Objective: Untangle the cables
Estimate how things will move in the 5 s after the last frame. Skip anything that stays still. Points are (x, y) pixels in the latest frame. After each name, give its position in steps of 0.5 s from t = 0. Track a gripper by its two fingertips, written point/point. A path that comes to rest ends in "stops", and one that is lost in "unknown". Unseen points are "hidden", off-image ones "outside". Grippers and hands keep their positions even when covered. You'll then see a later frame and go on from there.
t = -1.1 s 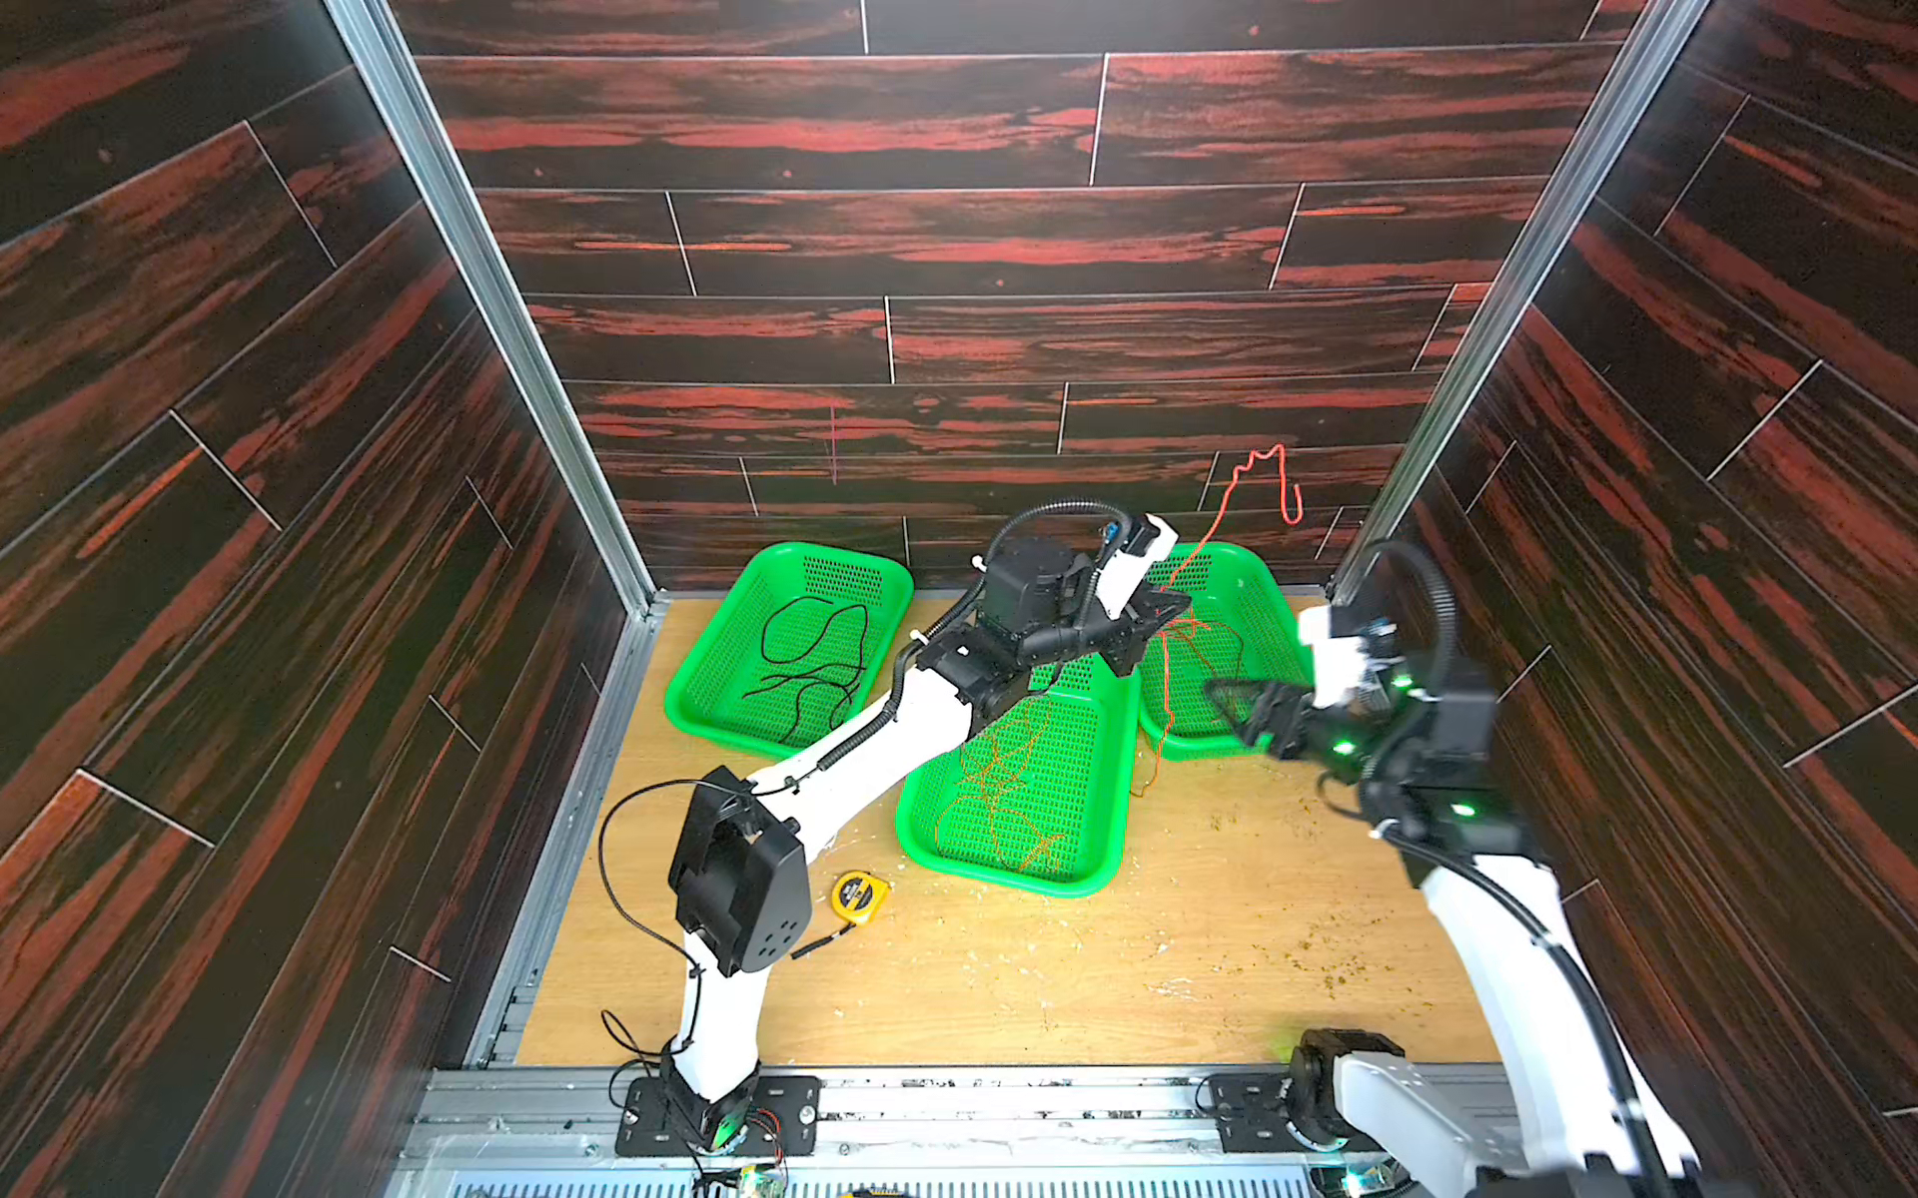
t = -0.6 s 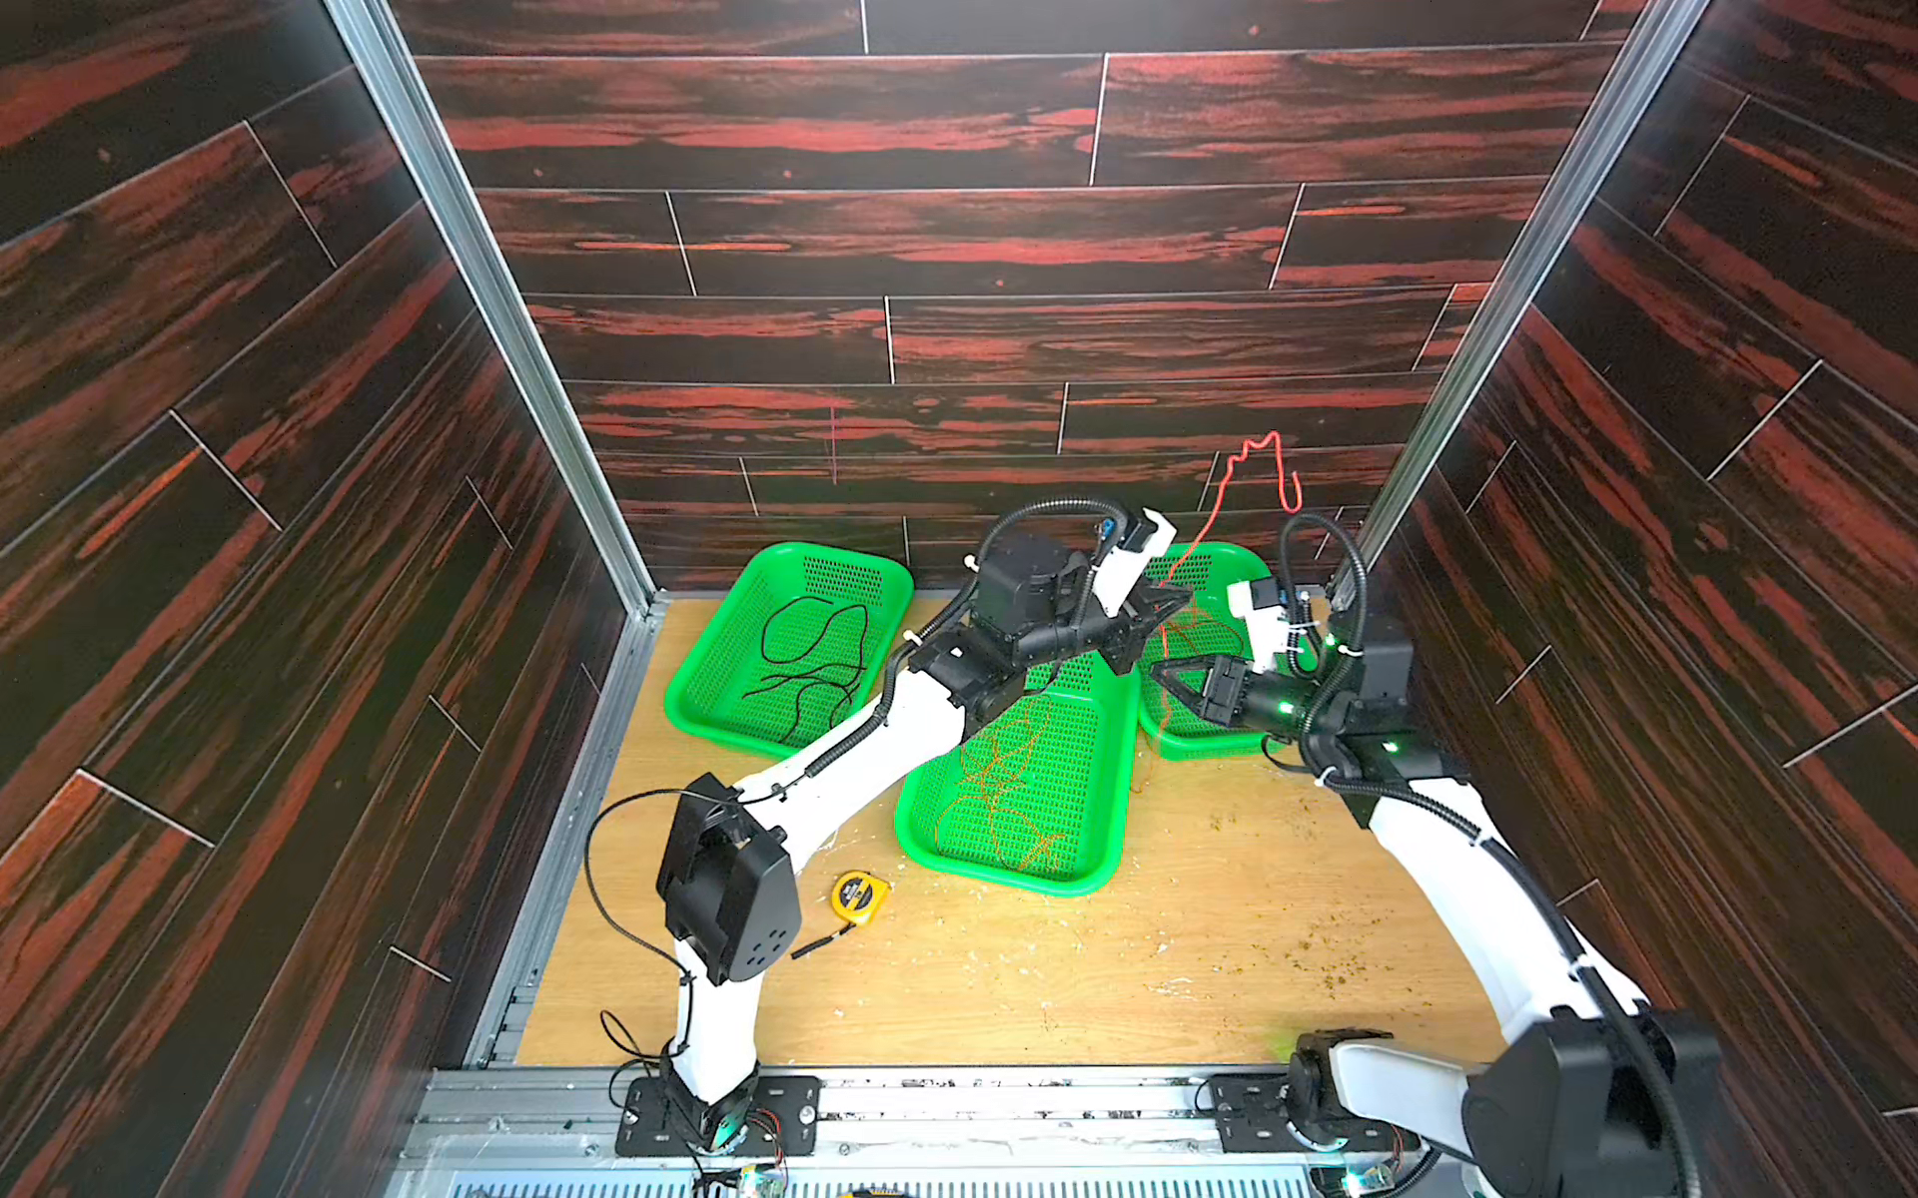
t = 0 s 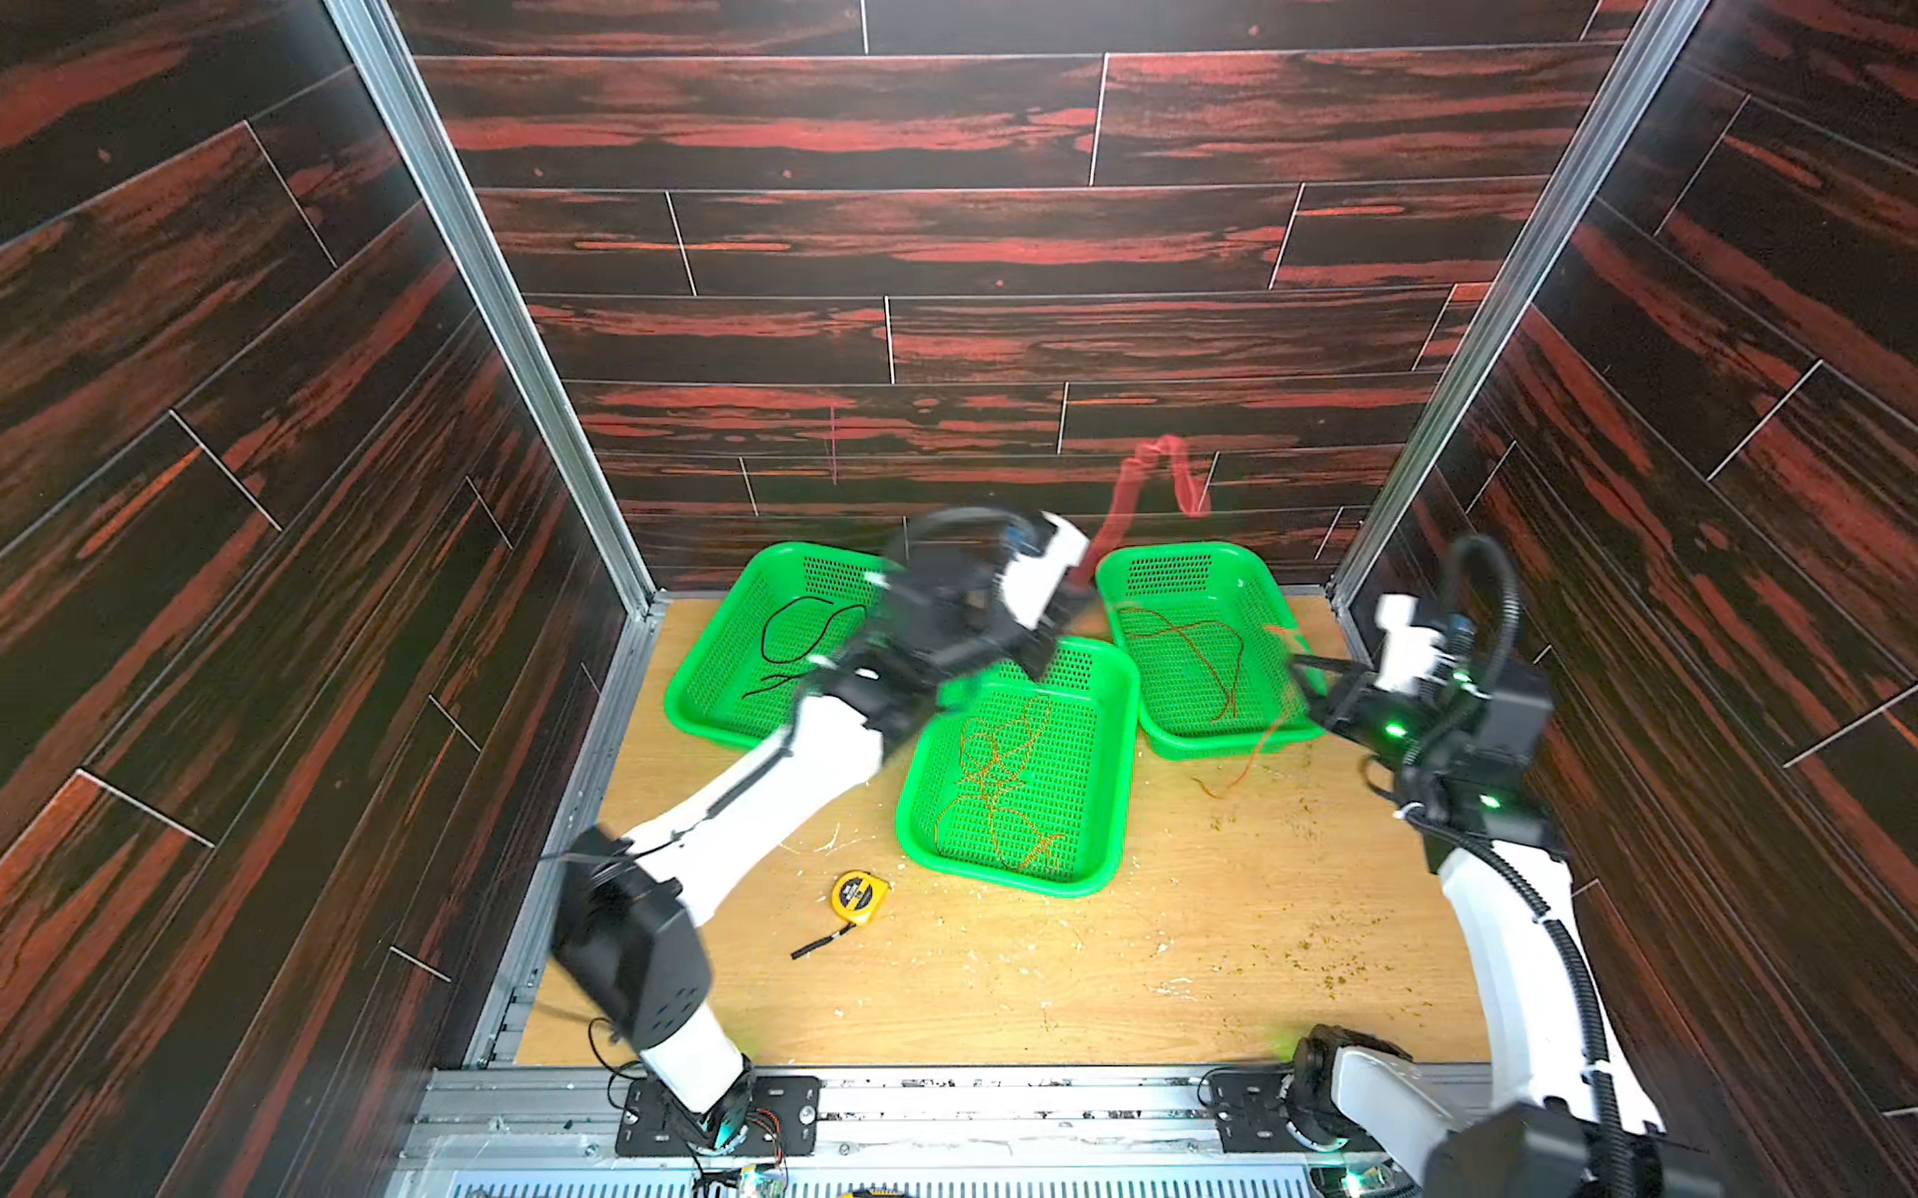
red cable: (1187, 608) (1157, 589) (1200, 579) (1208, 587) (1219, 612) (1219, 648) (1215, 665) (1212, 669) stops
robot's left gripper: (1094, 594)/(1095, 596) (1040, 568)/(1041, 569) (1105, 616)/(1106, 617) (1151, 581)/(1152, 582) (1167, 613)/(1168, 613) (1169, 613)/(1203, 627) (1151, 638)/(1210, 675) (1146, 594)/(1208, 638) (973, 615)/(1037, 651) (876, 703)/(940, 721) (875, 730)/(933, 742)
robot's right gripper: (1297, 660)/(1297, 660) (1352, 647)/(1352, 647) (1289, 527)/(1290, 527) (1248, 597)/(1289, 608) (1256, 554)/(1309, 568) (1271, 596)/(1328, 615) (1274, 627)/(1331, 647) (1241, 696)/(1294, 715) (1251, 716)/(1302, 729) (1262, 698)/(1282, 701) (1258, 706)/(1296, 713)

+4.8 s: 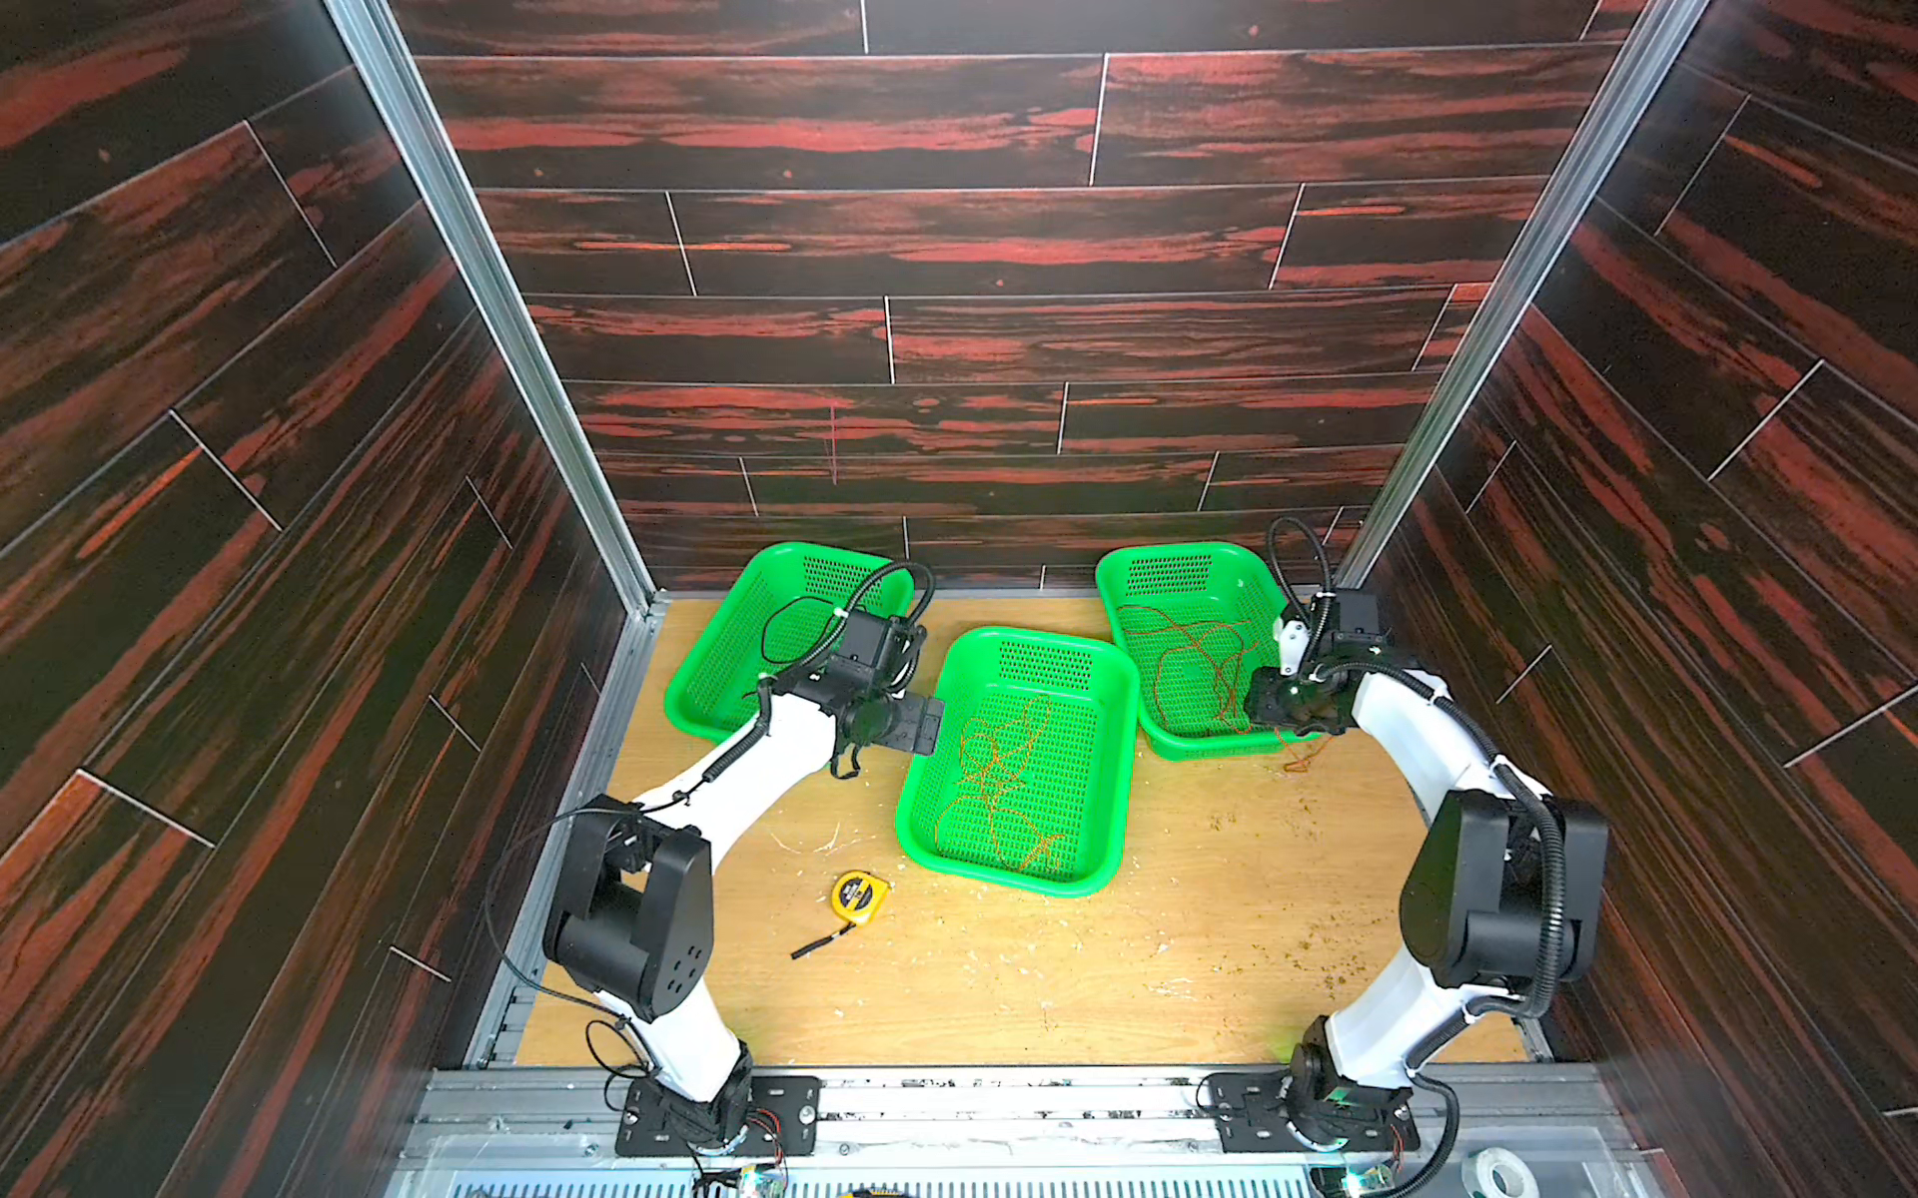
robot's left gripper: (871, 712)/(935, 727) (888, 741)/(932, 749) (897, 751)/(928, 754) (887, 759)/(916, 760) (883, 752)/(907, 751) (884, 752)/(903, 750) (899, 748)/(915, 743) (843, 711)/(912, 704) (686, 809)/(767, 785) (646, 809)/(718, 777) (699, 769)/(768, 753)
robot's right gripper: (1253, 702)/(1287, 706) (1248, 710)/(1284, 722) (1245, 707)/(1271, 718) (1275, 710)/(1276, 710) (1318, 653)/(1319, 653) (1256, 629)/(1256, 629) (1192, 666)/(1245, 660) (1216, 661)/(1293, 661) (1197, 803)/(1272, 817) (1198, 774)/(1271, 775) (1230, 757)/(1300, 756)

